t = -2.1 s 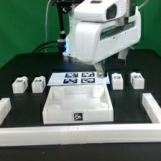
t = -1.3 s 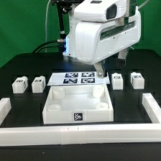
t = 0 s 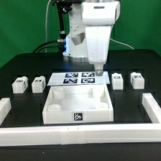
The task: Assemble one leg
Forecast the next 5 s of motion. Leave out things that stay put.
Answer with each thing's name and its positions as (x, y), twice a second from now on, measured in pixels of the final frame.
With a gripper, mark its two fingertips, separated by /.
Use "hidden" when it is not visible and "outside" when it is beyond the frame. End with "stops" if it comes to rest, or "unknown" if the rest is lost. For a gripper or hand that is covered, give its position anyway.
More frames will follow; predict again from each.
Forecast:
white square tabletop: (78, 104) (78, 104) (78, 104) (79, 104) (80, 106) (80, 106) (88, 110) (106, 112) (116, 113) stops
robot gripper: (99, 76)/(99, 64) (81, 93)/(81, 78) (80, 100)/(80, 87) (79, 96)/(79, 91) (79, 95)/(79, 92) (79, 95)/(79, 92) (86, 98)/(86, 95) (103, 100)/(102, 97) (112, 103)/(111, 97) (111, 106)/(109, 94) (111, 108)/(108, 92)

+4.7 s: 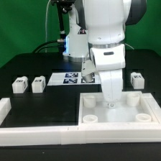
white table leg with tags: (137, 80) (137, 80) (137, 80) (137, 80) (137, 80) (137, 80) (137, 80) (137, 80) (137, 80) (140, 80) (141, 80)
robot gripper: (111, 108)/(108, 92) (111, 108)/(108, 92) (119, 96)/(126, 82) (126, 84)/(143, 72) (128, 79)/(156, 73) (129, 78)/(159, 73) (128, 78)/(159, 75) (127, 79)/(158, 77) (127, 82)/(158, 80) (133, 84)/(151, 83) (136, 84)/(148, 83)

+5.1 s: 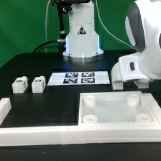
white table leg with tags: (141, 80) (140, 79) (139, 67) (136, 54) (131, 46) (129, 49) (129, 58) (140, 78) (144, 89) (145, 98) (145, 102)
robot gripper: (136, 84)/(147, 83) (135, 82)/(147, 81) (134, 67)/(147, 65) (129, 50)/(145, 48) (121, 38)/(140, 33) (118, 39)/(138, 35) (118, 47)/(140, 43) (128, 68)/(150, 63) (132, 79)/(153, 74) (134, 88)/(155, 83) (134, 92)/(154, 88)

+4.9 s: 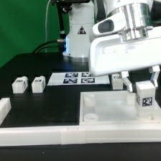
white table leg with tags: (145, 102) (144, 103) (142, 103) (142, 103) (142, 103) (142, 103) (143, 102) (144, 103) (144, 103) (146, 103) (144, 103)
robot gripper: (134, 92)/(154, 87) (133, 94)/(154, 89) (125, 95)/(160, 88) (124, 92)/(160, 85) (124, 90)/(160, 82) (127, 95)/(160, 87) (132, 97)/(157, 91) (135, 96)/(154, 94) (136, 93)/(150, 98) (141, 92)/(150, 100) (137, 91)/(157, 102)

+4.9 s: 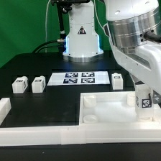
robot gripper: (138, 91)/(156, 103) (131, 94)/(159, 99) (125, 98)/(160, 95) (133, 96)/(155, 98) (139, 94)/(149, 102) (137, 92)/(152, 105) (132, 94)/(158, 103) (130, 97)/(159, 100) (136, 98)/(155, 100) (140, 97)/(151, 103) (141, 95)/(151, 107)

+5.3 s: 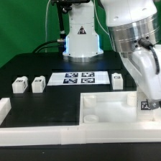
robot gripper: (139, 93)/(153, 109) (134, 96)/(160, 105) (128, 102)/(160, 99) (134, 100)/(156, 102) (139, 99)/(153, 105) (143, 98)/(150, 108) (139, 95)/(158, 111) (132, 99)/(160, 106) (132, 101)/(159, 102) (136, 100)/(154, 104) (137, 98)/(152, 105)

